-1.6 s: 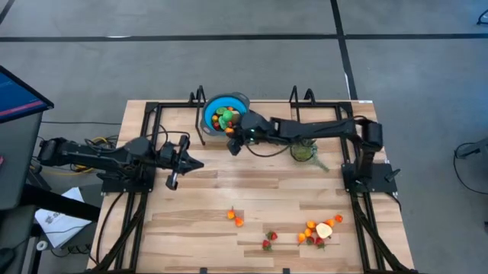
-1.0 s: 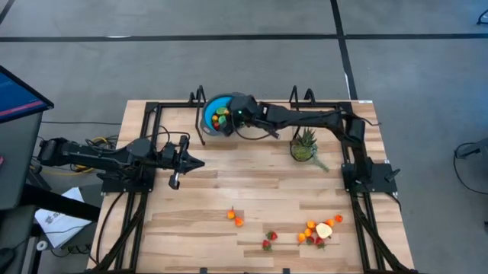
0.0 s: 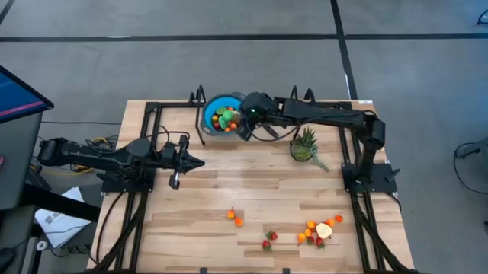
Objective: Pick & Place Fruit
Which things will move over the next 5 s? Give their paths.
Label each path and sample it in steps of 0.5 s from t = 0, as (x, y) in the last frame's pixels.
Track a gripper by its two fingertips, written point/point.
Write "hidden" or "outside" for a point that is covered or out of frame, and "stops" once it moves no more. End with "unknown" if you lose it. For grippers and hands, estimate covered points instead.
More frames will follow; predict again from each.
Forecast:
robot's right gripper: (240, 120)/(245, 114) (256, 141)/(256, 140) (278, 163)/(278, 163) (303, 188)/(303, 188) (319, 209)/(319, 209) (330, 229)/(332, 227) (318, 233)/(330, 224) (316, 232)/(328, 223) (316, 235)/(327, 226) stops

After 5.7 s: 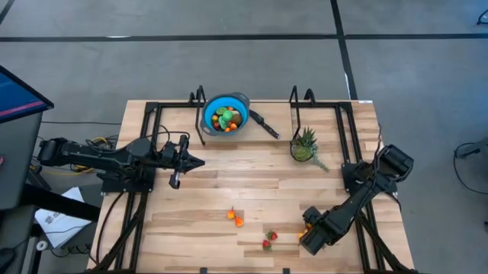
small orange fruit: (309, 225) (307, 222) (303, 220) (302, 219) (299, 218) hidden hidden hidden hidden hidden hidden
robot's right gripper: (316, 236)/(325, 229) (317, 233)/(321, 230) (315, 234)/(325, 225) (314, 233)/(324, 223) (311, 229)/(321, 219) (308, 224)/(319, 215) (305, 222)/(315, 213) (306, 226)/(314, 214) (307, 225)/(313, 215) (308, 223)/(312, 216) (302, 216)/(305, 210)

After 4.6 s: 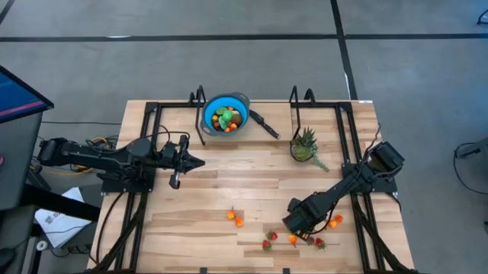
robot's right gripper: (307, 222)/(311, 215) (300, 215)/(302, 210) (298, 212)/(300, 208) (318, 215)/(319, 212) (321, 218)/(322, 216) (321, 216)/(321, 216) (320, 217)/(325, 209) (317, 222)/(328, 204) (316, 222)/(327, 205) (313, 217)/(327, 202) (313, 225)/(325, 210)

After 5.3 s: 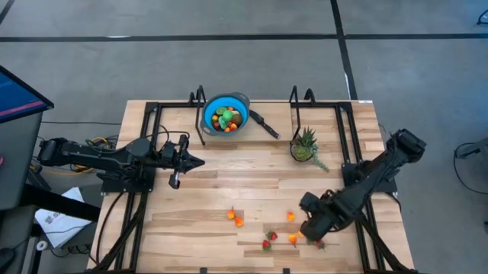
robot's right gripper: (306, 226)/(318, 210) (292, 226)/(301, 210) (289, 230)/(297, 212) (287, 233)/(295, 217) (302, 227)/(313, 211) (310, 226)/(319, 208) (319, 225)/(326, 208) (317, 227)/(323, 211) (315, 225)/(322, 211) (309, 222)/(320, 211) (305, 219)/(316, 208)

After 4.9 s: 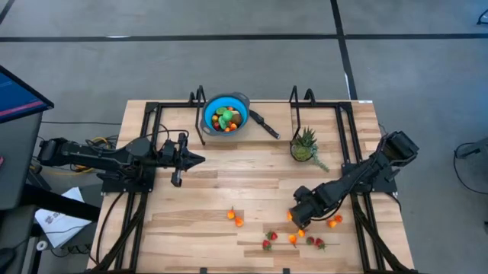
red apple half: hidden hidden hidden hidden hidden hidden hidden hidden hidden (259, 167) (249, 137)
robot's right gripper: (304, 219)/(315, 208) (303, 216)/(314, 205) (301, 214)/(312, 204) (301, 214)/(312, 204) (303, 217)/(314, 206) (304, 218)/(314, 207) (303, 216)/(313, 206) (303, 215)/(313, 207) (298, 216)/(307, 207) (271, 196)/(279, 185) (240, 137)/(249, 128)

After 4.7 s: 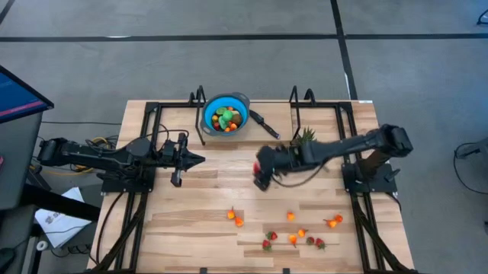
red apple half: (259, 167) (242, 116) (232, 117) (222, 118) (212, 119) stops
robot's right gripper: (254, 175)/(262, 164) (234, 122)/(243, 113) (226, 114)/(236, 106) (218, 112)/(230, 100) (227, 125)/(234, 114) (229, 131)/(230, 129) (222, 137)/(222, 136) (221, 136)/(221, 136) (218, 145)/(218, 144) (237, 142)/(237, 142) (258, 151)/(258, 151)

